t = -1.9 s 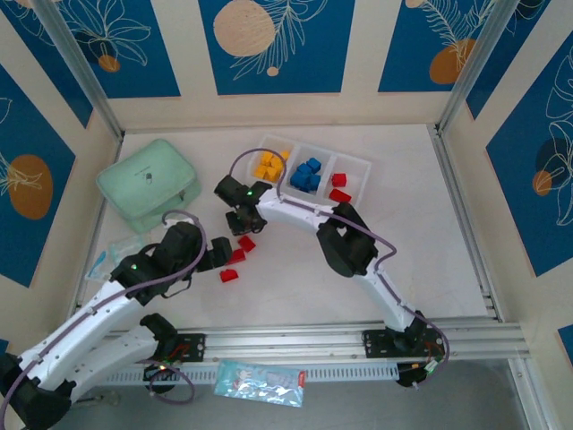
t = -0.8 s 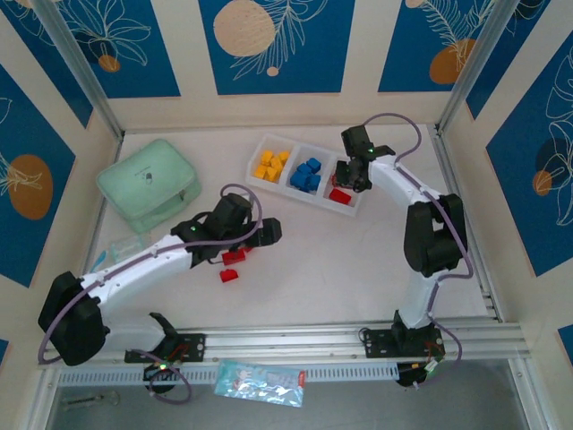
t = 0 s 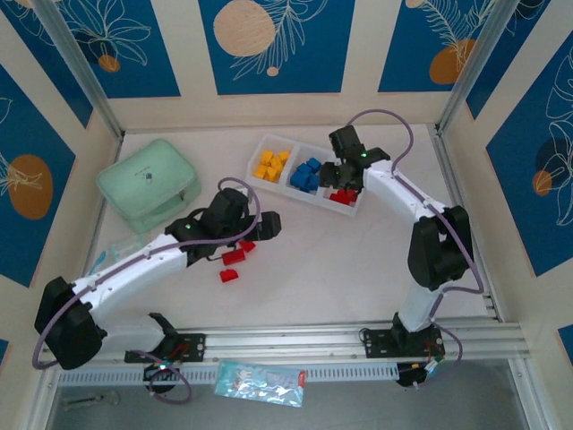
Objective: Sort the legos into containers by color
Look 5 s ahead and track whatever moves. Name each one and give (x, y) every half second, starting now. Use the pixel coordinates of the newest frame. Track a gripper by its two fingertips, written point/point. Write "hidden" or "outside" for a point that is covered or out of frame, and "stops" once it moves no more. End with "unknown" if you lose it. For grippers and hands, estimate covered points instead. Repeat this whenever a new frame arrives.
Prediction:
red lego brick: (246, 244) hidden (246, 244) (246, 244) (249, 244) (259, 240) (266, 235) hidden (344, 179) stops
robot's left gripper: (246, 225)/(276, 222) (219, 241)/(249, 236) (196, 253)/(227, 245) (190, 257)/(221, 247) (190, 257)/(221, 247) (190, 257)/(222, 247) (207, 253)/(237, 244) (237, 244)/(266, 238) (250, 236)/(279, 231) (241, 233)/(271, 228) (208, 246)/(238, 239)
robot's right gripper: (327, 181)/(344, 181) (280, 219)/(300, 215) (245, 234)/(266, 228) (235, 240)/(256, 233) (244, 242)/(259, 236) (252, 241)/(260, 238) (280, 215)/(288, 213) (336, 183)/(345, 184) (344, 173)/(357, 174) (327, 175)/(346, 175) (269, 223)/(291, 216)

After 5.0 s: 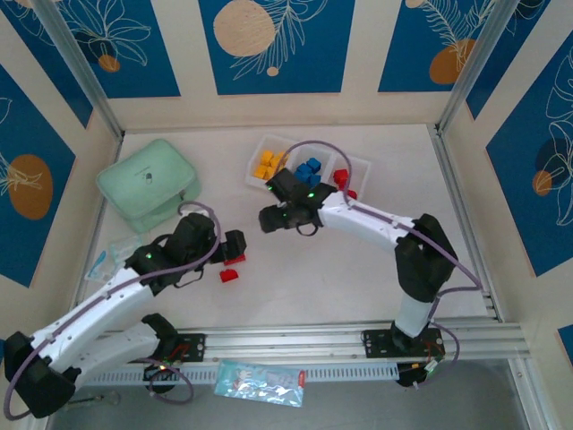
red lego brick: (234, 257) (234, 257) (234, 257) hidden hidden hidden hidden (355, 183) hidden (355, 183) (355, 183)
robot's left gripper: (208, 246)/(239, 239) (185, 259)/(216, 248) (177, 266)/(208, 254) (177, 267)/(208, 254) (183, 262)/(214, 250) (211, 242)/(241, 236) (242, 222)/(271, 220) (245, 220)/(274, 218) (235, 223)/(264, 221) (203, 245)/(235, 239) (181, 259)/(213, 247)
robot's right gripper: (270, 222)/(292, 216) (229, 247)/(254, 237) (221, 259)/(249, 248) (231, 258)/(251, 249) (239, 251)/(256, 244) (286, 209)/(305, 207) (340, 179)/(359, 182) (338, 172)/(362, 175) (303, 197)/(329, 194) (257, 258)/(280, 245) (235, 287)/(251, 268)

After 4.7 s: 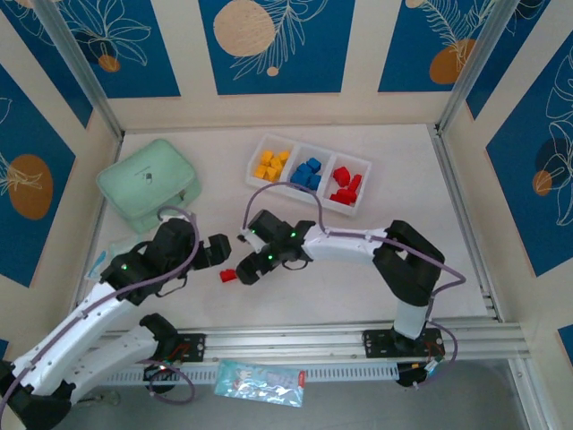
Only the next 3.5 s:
red lego brick: (229, 275) (228, 275) (227, 273) (229, 265) (246, 236) (271, 217) (301, 203) (332, 189)
robot's left gripper: (192, 251)/(223, 243) (177, 260)/(209, 248) (176, 260)/(207, 247) (176, 260)/(207, 247) (176, 259)/(208, 247) (208, 241)/(239, 234) (229, 227)/(258, 220) (207, 215)/(237, 208)
robot's right gripper: (244, 275)/(264, 258) (231, 282)/(244, 266) (231, 276)/(240, 264) (229, 274)/(233, 268) (236, 256)/(239, 253) (317, 192)/(321, 191) (345, 174)/(351, 175) (349, 171)/(378, 176)

